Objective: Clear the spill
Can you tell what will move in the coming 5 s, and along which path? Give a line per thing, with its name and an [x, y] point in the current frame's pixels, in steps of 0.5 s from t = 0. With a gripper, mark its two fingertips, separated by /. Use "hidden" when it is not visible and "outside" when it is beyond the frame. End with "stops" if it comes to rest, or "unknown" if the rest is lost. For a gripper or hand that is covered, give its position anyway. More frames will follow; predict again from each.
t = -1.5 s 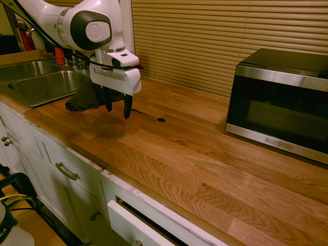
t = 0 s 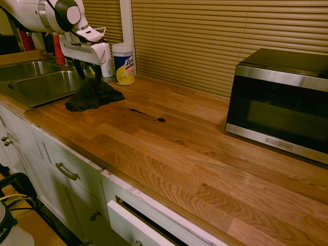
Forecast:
dark cloth: [94, 96] [94, 96] [94, 96] [94, 96] [96, 96] [102, 97] [117, 100] [129, 104] [149, 112] [166, 122] [170, 124]
robot gripper: [83, 79]/[98, 85] [78, 81]/[93, 87] [81, 86]/[95, 91] [84, 90]/[98, 95] [91, 91]/[96, 92] [100, 92]/[105, 93] [116, 95]/[120, 96] [131, 99]/[135, 101] [152, 108]/[156, 110] [171, 118]/[176, 120] [175, 120]/[180, 122]

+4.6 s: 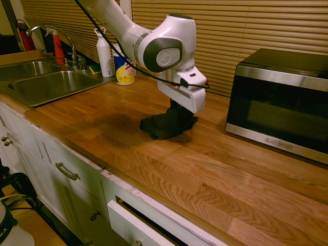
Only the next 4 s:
dark cloth: [170, 124] [170, 124] [163, 121] [143, 113] [119, 103] [106, 98] [96, 96] [93, 95] [91, 95]
robot gripper: [175, 120]/[179, 122] [174, 120]/[179, 122] [157, 115]/[161, 117] [132, 107]/[137, 108] [108, 98]/[113, 99] [95, 93]/[99, 94] [84, 91]/[89, 92] [80, 90]/[84, 91] [77, 90]/[81, 90]

